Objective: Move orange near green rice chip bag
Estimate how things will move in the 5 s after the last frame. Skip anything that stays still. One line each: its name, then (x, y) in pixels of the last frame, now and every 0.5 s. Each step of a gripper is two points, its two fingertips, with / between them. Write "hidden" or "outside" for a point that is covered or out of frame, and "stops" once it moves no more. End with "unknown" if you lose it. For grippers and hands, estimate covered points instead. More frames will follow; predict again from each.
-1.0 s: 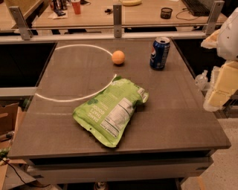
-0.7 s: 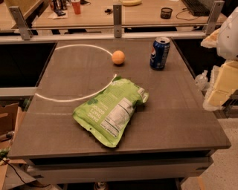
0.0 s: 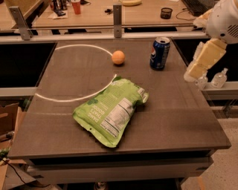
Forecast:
robot gripper: (188, 78)/(194, 23) (170, 65)/(185, 13) (152, 59)/(172, 13) (141, 58)/(161, 17) (136, 61)/(156, 23) (132, 66)/(150, 30) (125, 72)/(141, 38) (121, 70)/(136, 38) (117, 68)/(131, 37) (111, 68)/(124, 40) (108, 73)/(121, 45)

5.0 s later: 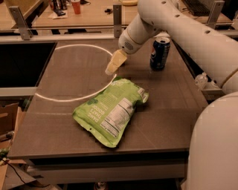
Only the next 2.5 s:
orange: hidden hidden (114, 61) (114, 60) (117, 59) (119, 72)
green rice chip bag: (111, 111) (111, 111) (111, 111) (111, 111) (111, 111) (109, 117)
robot gripper: (108, 73)/(121, 45) (108, 73)/(116, 51) (109, 69)/(112, 56) (110, 68)/(112, 56) (113, 68)/(114, 54) (115, 80)/(116, 66)

